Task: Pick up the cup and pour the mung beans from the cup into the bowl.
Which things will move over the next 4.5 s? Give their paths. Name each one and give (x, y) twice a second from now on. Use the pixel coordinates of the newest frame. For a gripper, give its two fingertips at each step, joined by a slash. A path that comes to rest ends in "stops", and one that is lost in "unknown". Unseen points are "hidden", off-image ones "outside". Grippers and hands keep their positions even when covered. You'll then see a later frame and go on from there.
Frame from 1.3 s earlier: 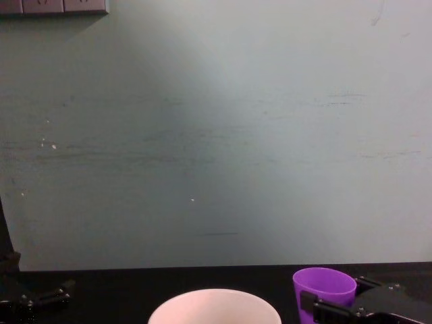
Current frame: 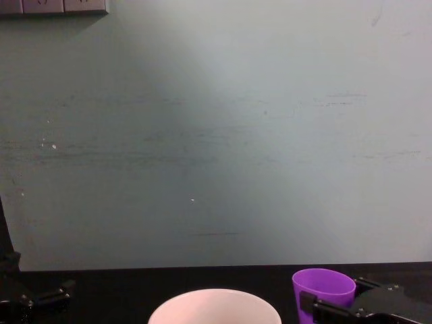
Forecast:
robot's right gripper: (302, 301)/(330, 284) (300, 306)/(328, 288) (298, 309)/(331, 287) (296, 311)/(334, 286) (301, 278)/(339, 256) (347, 228)/(393, 216) (408, 243)/outside (414, 248)/outside stops

